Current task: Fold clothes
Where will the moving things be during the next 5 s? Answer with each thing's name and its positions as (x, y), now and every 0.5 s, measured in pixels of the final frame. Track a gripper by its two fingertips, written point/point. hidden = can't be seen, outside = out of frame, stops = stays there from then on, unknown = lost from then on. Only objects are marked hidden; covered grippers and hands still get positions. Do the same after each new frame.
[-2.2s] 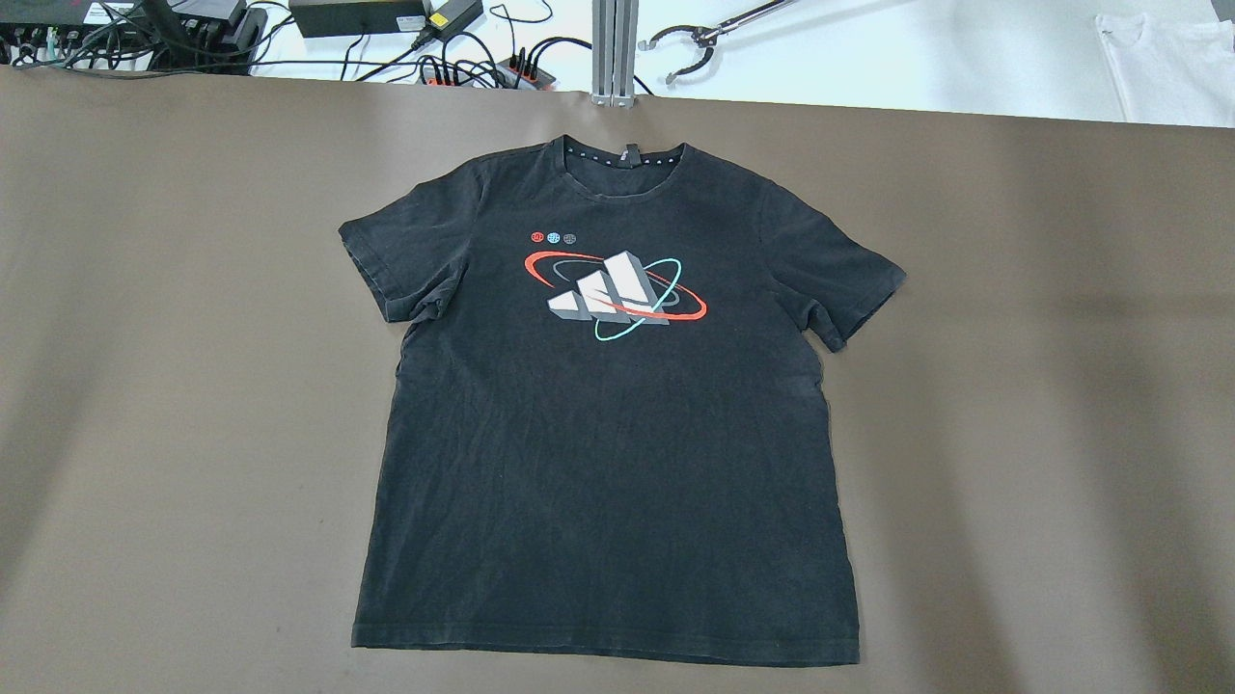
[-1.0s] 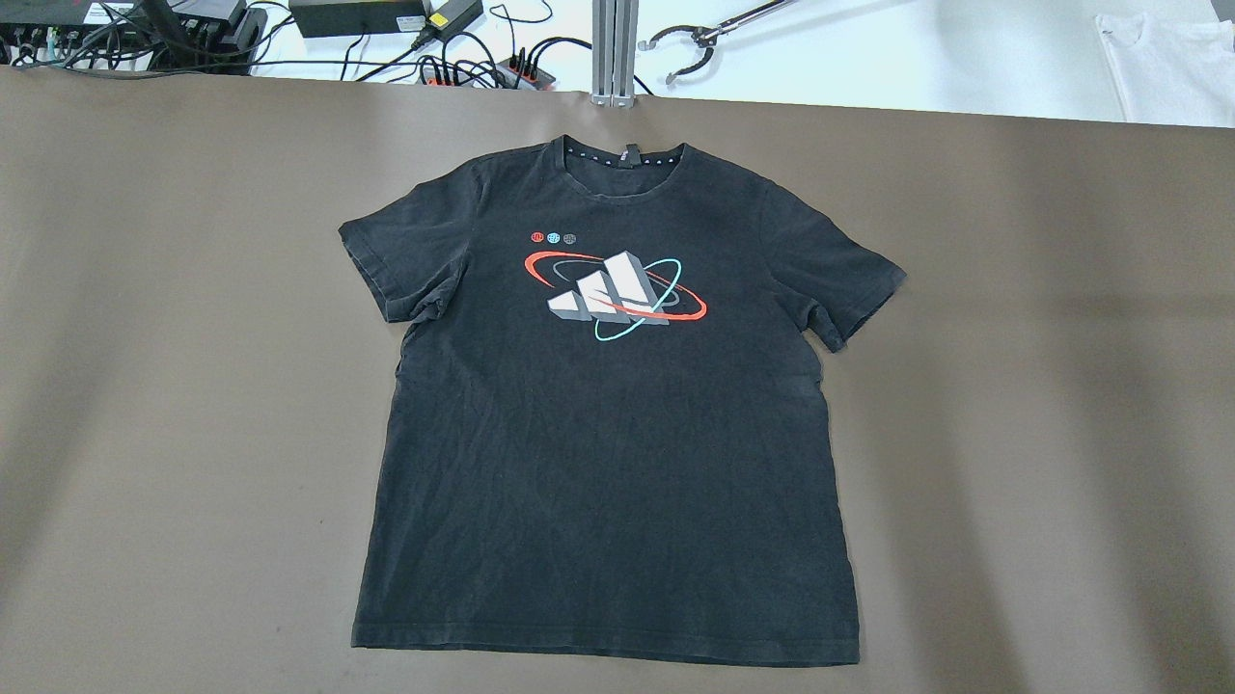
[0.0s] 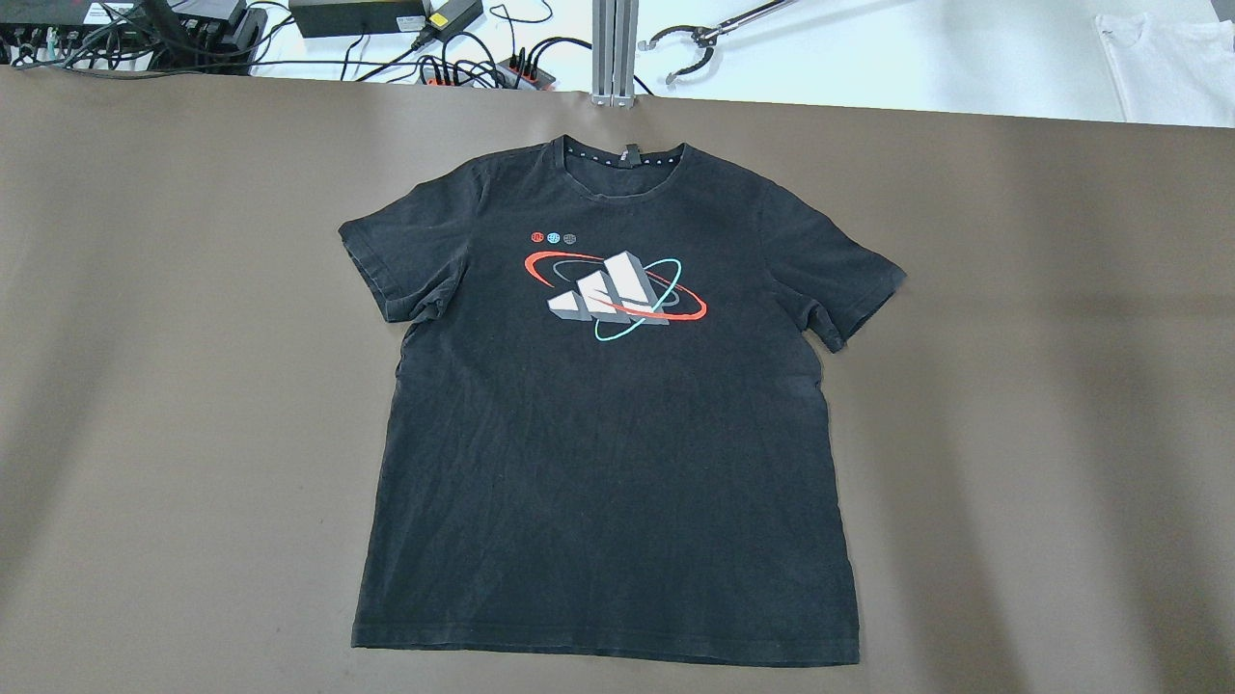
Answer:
robot's left gripper: outside outside outside outside/(66, 121) (176, 161)/(236, 185) (287, 202)/(342, 219) (323, 217)/(374, 231) (344, 225)/(368, 232) (365, 220)/(366, 220) (446, 205)/(447, 205) (531, 231)/(532, 230)
robot's right gripper: outside outside outside (1179, 245)/outside (1017, 254)/(1090, 236) (977, 265)/(1047, 250) stops

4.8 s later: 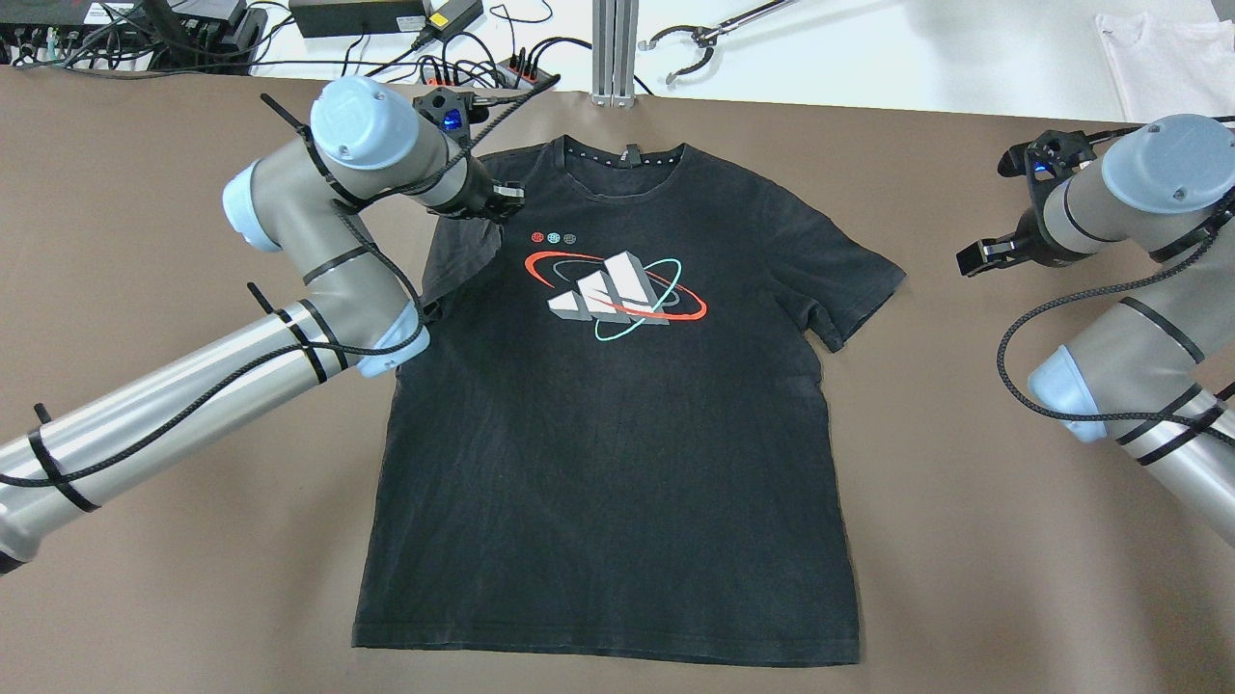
robot's left gripper: (506, 215)/(507, 215) (545, 241)/(546, 241) (540, 242)/(565, 240) (523, 242)/(585, 239) (524, 243)/(586, 239) (522, 242)/(583, 239) (519, 241)/(581, 238) (517, 241)/(579, 238) (516, 241)/(577, 238) (515, 241)/(577, 238) (506, 228)/(567, 228)
robot's right gripper: (972, 268)/(1041, 252) (970, 270)/(1038, 254) (949, 264)/(1016, 251) (901, 256)/(962, 253) (884, 274)/(931, 273) (889, 285)/(917, 285) (893, 283)/(909, 283) (889, 281)/(910, 280) (893, 278)/(907, 277) (890, 267)/(890, 267) (841, 230)/(841, 230)

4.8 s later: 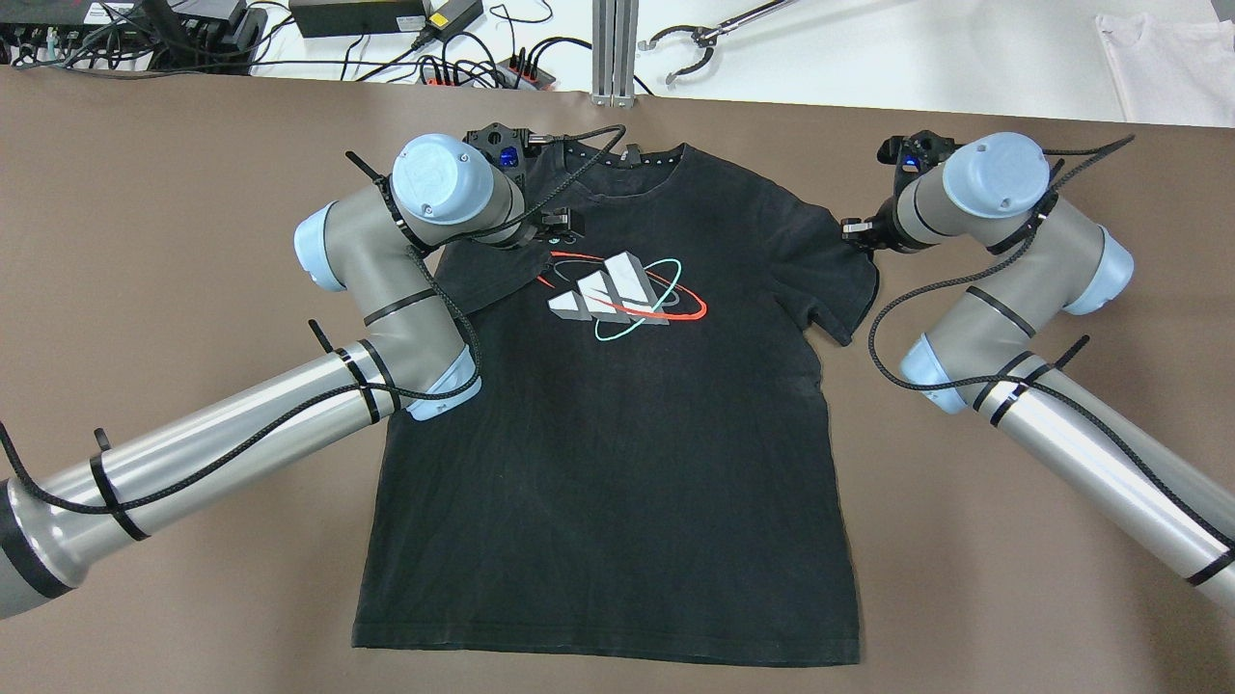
robot's left gripper: (513, 236)/(574, 234) (497, 225)/(559, 225) (490, 220)/(551, 221) (489, 218)/(550, 219) (490, 217)/(551, 218) (492, 212)/(554, 210) (441, 288)/(503, 278) (390, 451)/(453, 441) (326, 579)/(394, 578) (327, 615)/(391, 618) (347, 627)/(386, 629)
robot's right gripper: (867, 248)/(867, 248) (794, 219)/(794, 219) (718, 227)/(719, 228) (698, 226)/(699, 226) (698, 219)/(699, 220) (682, 229)/(734, 242) (726, 334)/(791, 349) (766, 478)/(836, 497) (805, 588)/(880, 598) (810, 603)/(886, 611) (810, 605)/(885, 612)

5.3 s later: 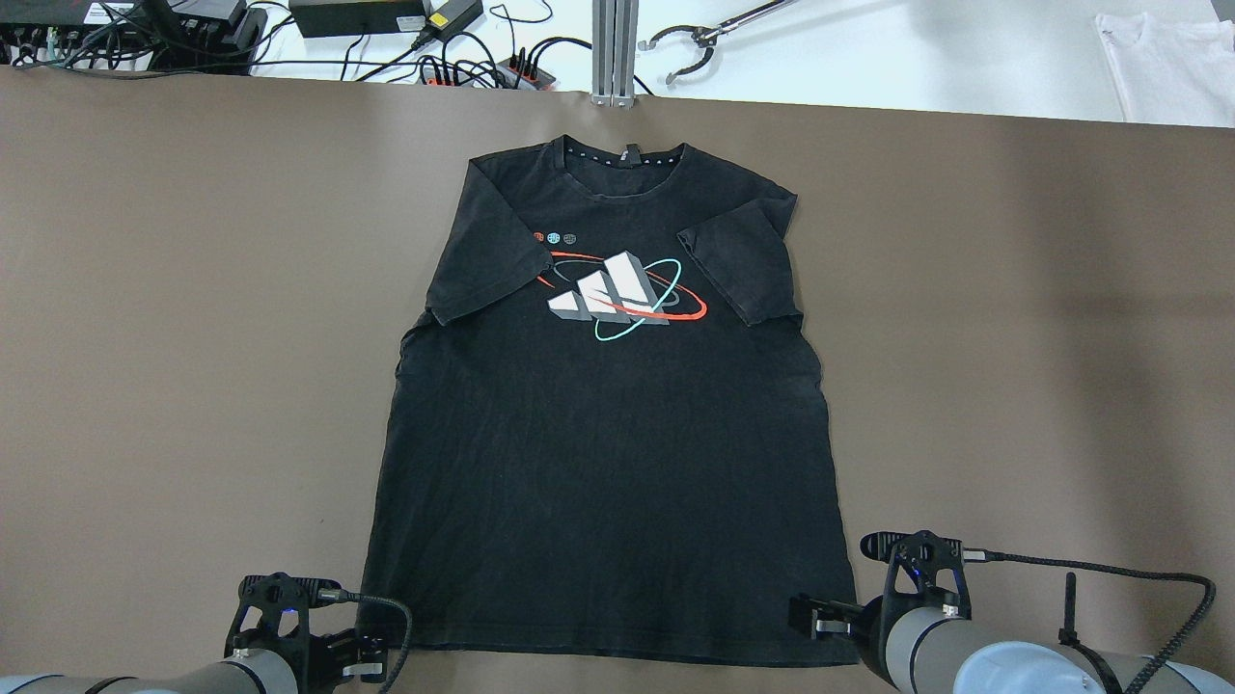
black printed T-shirt: (614, 413) (614, 413) (614, 413) (614, 413) (614, 413) (614, 413) (614, 410) (618, 390) (621, 379) (598, 488) (585, 540)
robot's left gripper: (354, 634)/(387, 637) (371, 637)/(373, 637) (376, 637)/(378, 637) (379, 637)/(380, 637) (379, 637)/(381, 637) (382, 636)/(383, 636) (376, 603)/(378, 603) (387, 502)/(389, 502) (368, 447)/(370, 448) outside outside
robot's right gripper: (808, 605)/(884, 612) (805, 606)/(881, 613) (804, 627)/(877, 632) (832, 652)/(879, 654) (838, 663)/(874, 664) (852, 663)/(855, 663) (844, 637)/(844, 637) (842, 541)/(842, 541) (869, 523)/(869, 523) outside outside

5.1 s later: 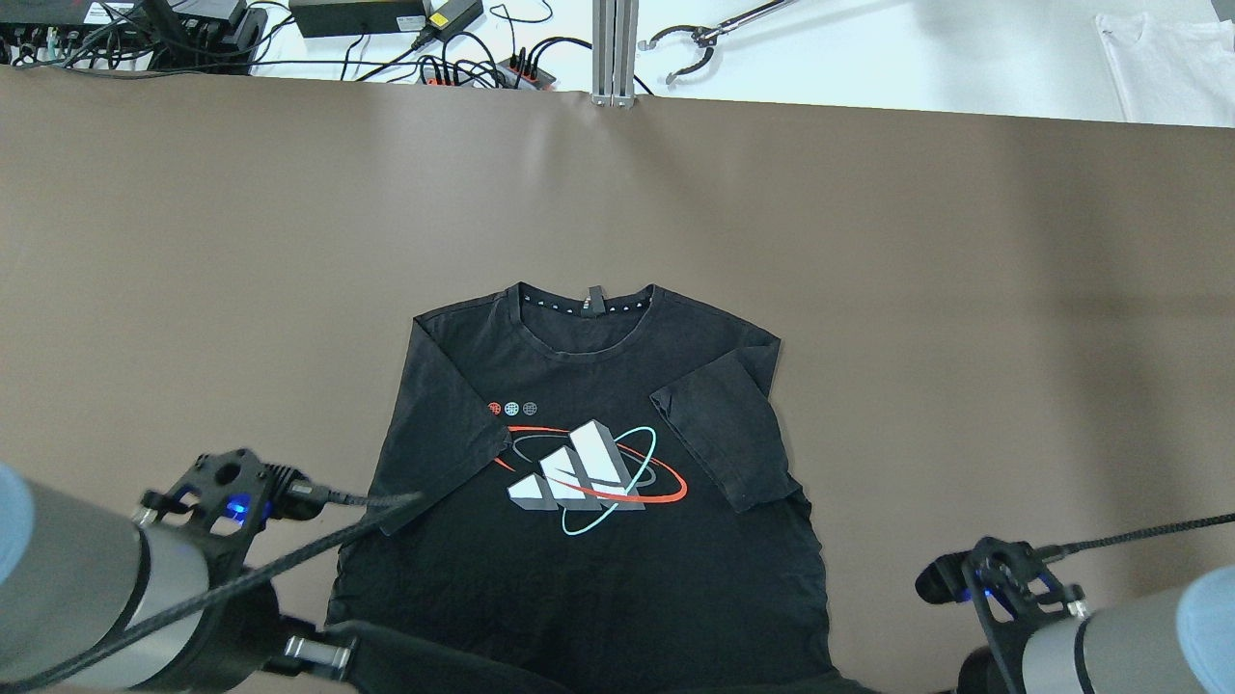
black printed T-shirt: (585, 532) (588, 479) (583, 462) (582, 453) (581, 444) stops
robot's left gripper: (332, 665)/(335, 666) (337, 425)/(339, 425) (332, 357)/(334, 357) (368, 319)/(370, 319) (384, 313)/(386, 313) (386, 316)/(387, 316) (366, 312)/(395, 316) (320, 395)/(389, 411) (312, 493)/(375, 512) (329, 521)/(370, 535) (333, 525)/(368, 537)
robot's right gripper: outside (878, 514)/(879, 514) (854, 445)/(854, 445) (844, 408)/(844, 408) (825, 390)/(825, 390) (817, 387)/(821, 387) (798, 372)/(833, 374) (786, 373)/(855, 376) stops

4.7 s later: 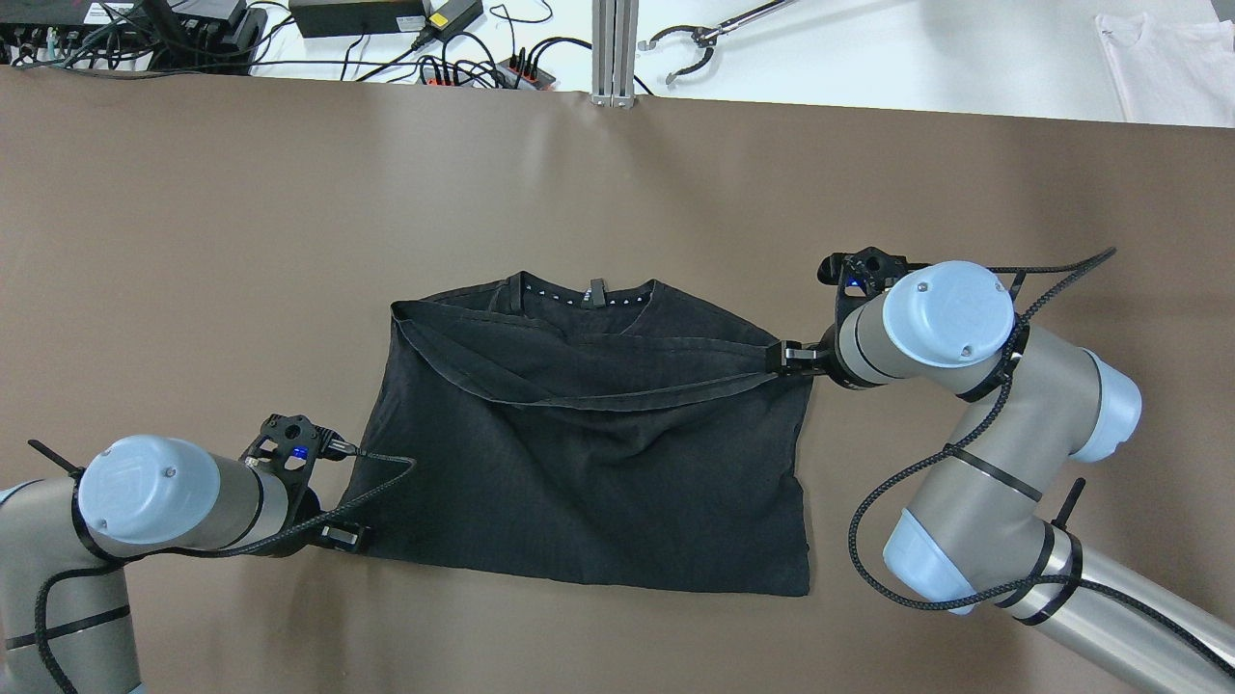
black printed T-shirt: (579, 441) (579, 441) (578, 433) (576, 418) (568, 386) (560, 354) (555, 337) stops
robot's left gripper: (330, 524)/(369, 537) (337, 525)/(368, 535) (350, 521)/(352, 522) (318, 424)/(320, 425) (344, 288)/(346, 288) (405, 197)/(407, 197) (410, 163)/(418, 166) (371, 130)/(414, 147) (357, 130)/(413, 153) stops
robot's right gripper: (785, 371)/(854, 373) (786, 371)/(856, 373) (786, 370)/(855, 373) (786, 370)/(855, 373) (787, 372)/(857, 375) (789, 373)/(858, 376) (788, 374)/(857, 377) (759, 385)/(824, 404) (701, 426)/(758, 459) (697, 448)/(744, 477) (689, 445)/(727, 468)

